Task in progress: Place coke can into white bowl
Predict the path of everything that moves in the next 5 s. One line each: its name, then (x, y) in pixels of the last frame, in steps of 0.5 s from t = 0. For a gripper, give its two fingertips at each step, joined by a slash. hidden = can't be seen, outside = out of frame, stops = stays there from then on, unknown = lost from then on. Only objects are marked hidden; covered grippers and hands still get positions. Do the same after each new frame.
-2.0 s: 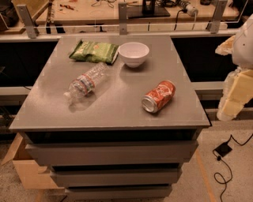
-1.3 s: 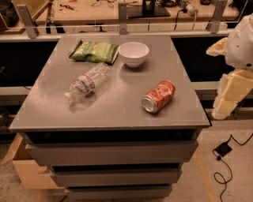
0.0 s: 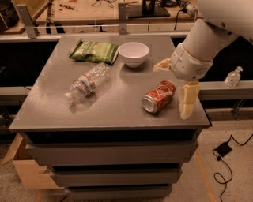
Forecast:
red coke can: (159, 97) (159, 97) (159, 97) (159, 99) (159, 99) (162, 96) (169, 86) (166, 85) (160, 72) (155, 59) (154, 51)
robot gripper: (154, 69)/(185, 118) (146, 76)/(180, 121) (146, 86)/(172, 119) (147, 94)/(163, 115) (147, 93)/(161, 113) (149, 89)/(162, 109) (155, 77)/(167, 98) (154, 75)/(165, 96) (149, 62)/(160, 83) (145, 49)/(156, 69) (144, 41)/(155, 61)

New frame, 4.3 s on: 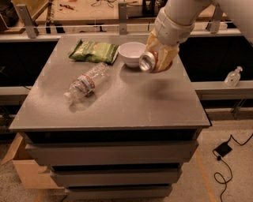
red coke can: (156, 62) (154, 54) (153, 46) (150, 38) (143, 33) (137, 36) (132, 40) (129, 44) (128, 45) stops
robot gripper: (146, 51)/(157, 71) (145, 44)/(156, 64) (143, 36)/(154, 56) (141, 28)/(152, 48) (133, 23)/(145, 43) (129, 26)/(139, 45) (124, 31)/(135, 49) (121, 34)/(132, 52) (121, 36)/(131, 53) (120, 36)/(130, 54) (121, 32)/(135, 57)

